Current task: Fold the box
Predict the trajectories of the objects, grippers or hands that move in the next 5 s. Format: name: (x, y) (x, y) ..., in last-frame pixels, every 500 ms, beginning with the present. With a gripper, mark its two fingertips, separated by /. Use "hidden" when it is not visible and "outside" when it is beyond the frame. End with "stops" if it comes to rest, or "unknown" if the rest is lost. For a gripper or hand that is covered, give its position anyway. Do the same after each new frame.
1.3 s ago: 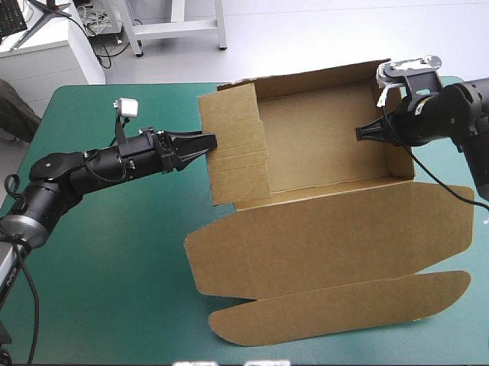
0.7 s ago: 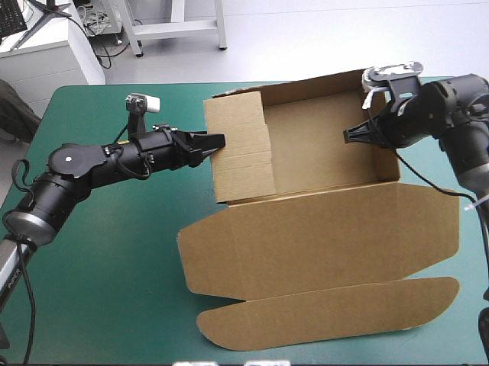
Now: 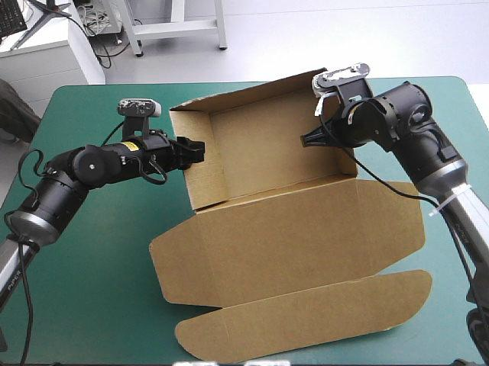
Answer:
brown cardboard box: (287, 217) (270, 228) (256, 240) (256, 246) (256, 247) (258, 245) (260, 243) stops
left gripper: (204, 150)/(203, 145) (189, 156)/(187, 151) (179, 163)/(175, 160) (184, 170)/(180, 168) (187, 171)/(182, 170) (182, 166)/(178, 164) (178, 160)/(173, 158) (166, 138)/(161, 135) (115, 134)/(109, 105) (68, 246)/(62, 191) (100, 317)/(90, 261)
right gripper: (335, 137)/(339, 134) (320, 147)/(324, 145) (306, 158)/(310, 156) (304, 166)/(308, 164) (303, 168)/(308, 166) (300, 157)/(305, 154) (296, 146)/(303, 143) (301, 129)/(308, 125) (303, 121)/(321, 117) (298, 143)/(321, 138) (297, 166)/(314, 161)

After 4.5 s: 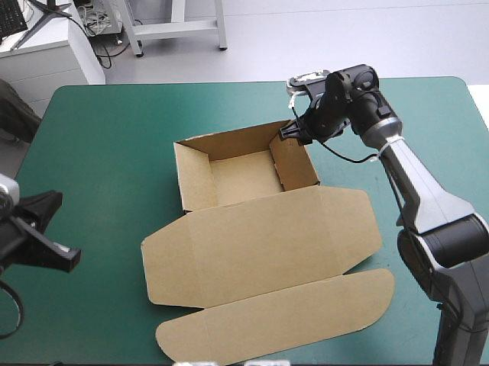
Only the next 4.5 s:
brown cardboard box: (261, 242) (261, 242) (270, 240) (349, 202) (412, 200) (416, 201) stops
left gripper: (67, 249)/(60, 194) (101, 319)/(91, 263) (106, 333)/(93, 273) (106, 333)/(93, 273) (104, 334)/(91, 274) (104, 335)/(91, 275) (107, 332)/(94, 274) stops
right gripper: (298, 144)/(321, 139) (296, 167)/(314, 161) (309, 164)/(314, 162) (402, 151)/(407, 151) (487, 162)/(487, 163) (486, 162)/(487, 166) (440, 144)/(467, 141) (399, 148)/(453, 138) (383, 220)/(462, 210) (388, 265)/(464, 265)

